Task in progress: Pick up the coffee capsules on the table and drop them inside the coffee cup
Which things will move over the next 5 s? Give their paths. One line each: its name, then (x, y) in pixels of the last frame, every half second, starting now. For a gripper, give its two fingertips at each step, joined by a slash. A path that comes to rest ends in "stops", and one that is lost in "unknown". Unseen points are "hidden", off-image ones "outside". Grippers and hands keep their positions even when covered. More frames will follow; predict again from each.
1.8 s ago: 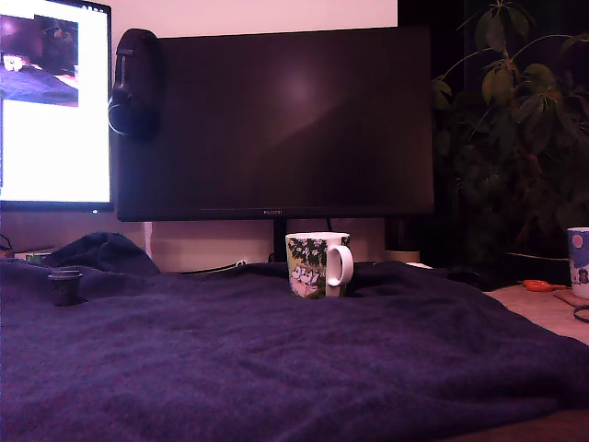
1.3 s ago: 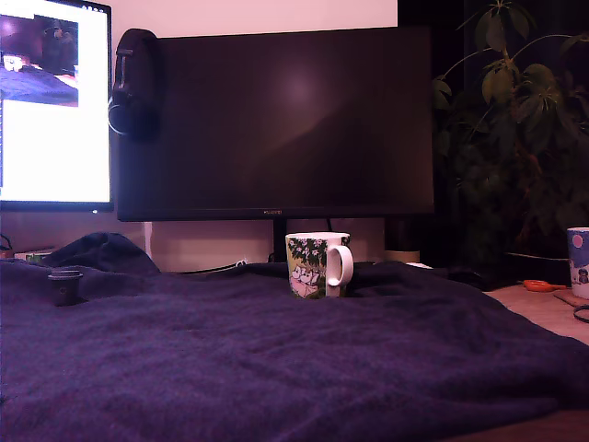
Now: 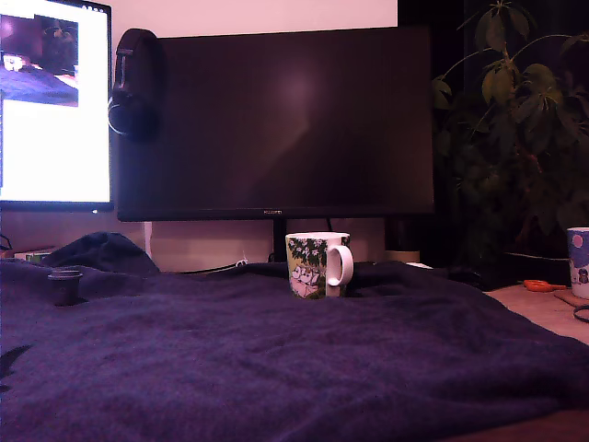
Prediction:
dark coffee capsule: (65, 287) (65, 287) (65, 287) (65, 287) (65, 287) (65, 287) (66, 287) (75, 275) (91, 245) (107, 215) (137, 178)
gripper: outside outside outside/(13, 252) (6, 283)/(58, 278) (26, 283)/(74, 278) (43, 294)/(86, 290) (55, 298)/(92, 295) (66, 299)/(81, 298) (80, 294)/(94, 292) (107, 232)/(119, 230) (148, 191)/(160, 187)

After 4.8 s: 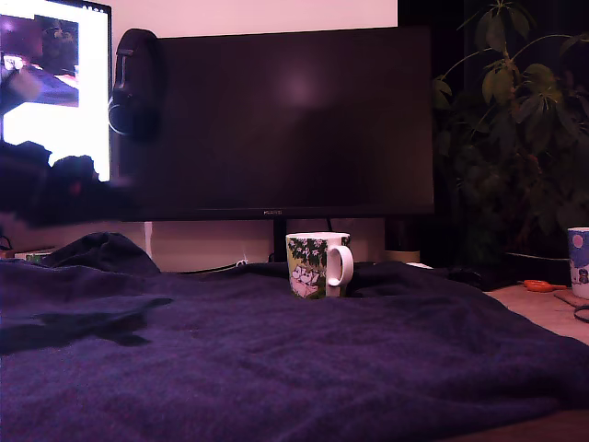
dark coffee capsule: (121, 198) (161, 149) (160, 147) (199, 124) (241, 130) (288, 144) (304, 180) (312, 220) (312, 222) hidden hidden
gripper: (126, 212)/(138, 209) (168, 176)/(180, 170) (169, 171)/(181, 165) (205, 145)/(217, 139) (249, 148)/(261, 142) (297, 162)/(309, 157) (317, 197)/(330, 192) (314, 240)/(327, 236) (310, 237)/(332, 232) (321, 235)/(327, 233) (315, 136)/(316, 136)

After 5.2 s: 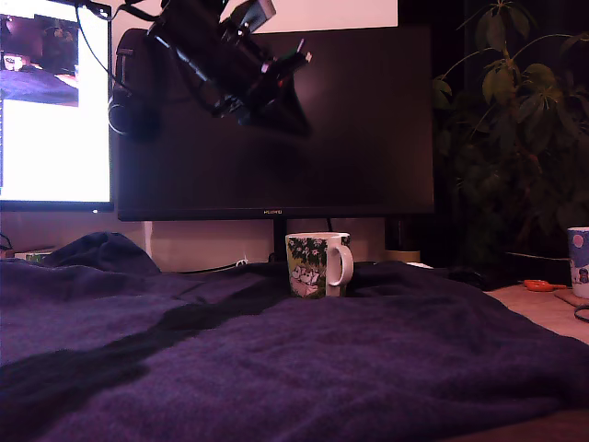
copper coffee capsule: hidden hidden hidden (246, 314) (148, 323) (133, 327) stops
gripper: (314, 132)/(314, 132) (285, 127)/(285, 127) (218, 155)/(218, 154) (178, 170)/(178, 170) (150, 149)/(150, 149) (150, 145)/(150, 145) (143, 194)/(143, 194) (113, 201)/(113, 201) (115, 205)/(115, 205) (87, 215)/(87, 215) (65, 241)/(73, 239)

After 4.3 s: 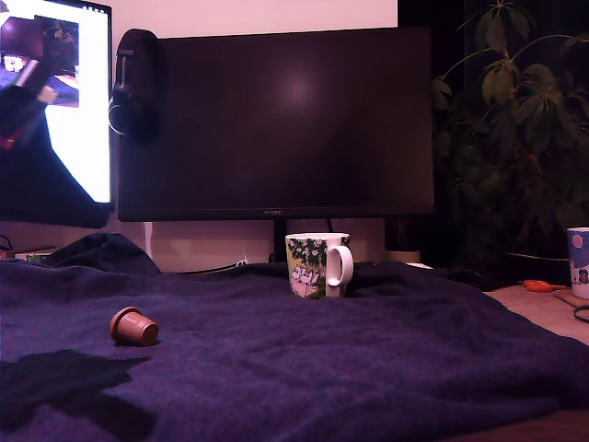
copper coffee capsule: (133, 327) (133, 327) (133, 327) (133, 327) (133, 327) (133, 327) (133, 327) (133, 327) (137, 320) (140, 313) (148, 267)
gripper: (100, 218)/(100, 217) (67, 228)/(68, 228) (71, 241)/(101, 235) (78, 242)/(127, 237) (101, 265)/(149, 266) (100, 287)/(148, 293) (105, 321)/(152, 328) (118, 319)/(162, 325) (127, 324)/(150, 327) (132, 317)/(152, 319) (145, 268)/(164, 269)

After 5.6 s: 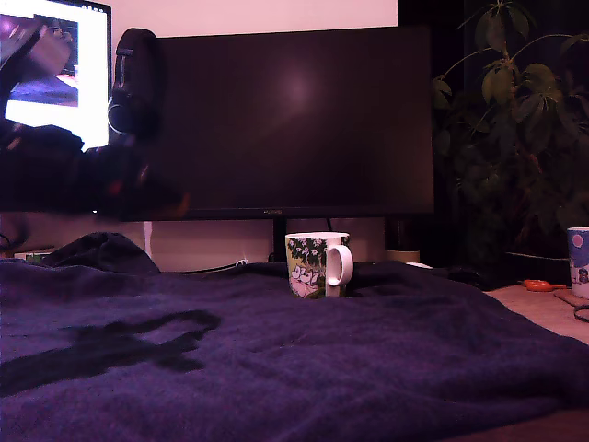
copper coffee capsule: (167, 200) (191, 169) (226, 164) (263, 173) (294, 184) (313, 205) (314, 212) (314, 215) hidden hidden hidden
gripper: (157, 202)/(176, 201) (183, 162)/(201, 160) (223, 165)/(239, 163) (257, 176)/(272, 174) (294, 176)/(310, 172) (312, 203)/(328, 198) (313, 216)/(328, 211) (313, 217)/(328, 212) (310, 218)/(331, 211) (322, 217)/(322, 216) (297, 212)/(297, 212)

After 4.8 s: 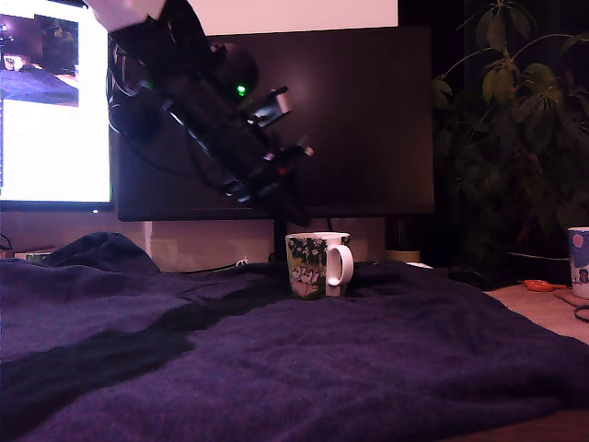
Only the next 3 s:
gripper: (312, 225)/(312, 225) (267, 175)/(267, 175) (210, 192)/(210, 192) (137, 200)/(137, 200) (50, 190)/(50, 190) outside outside

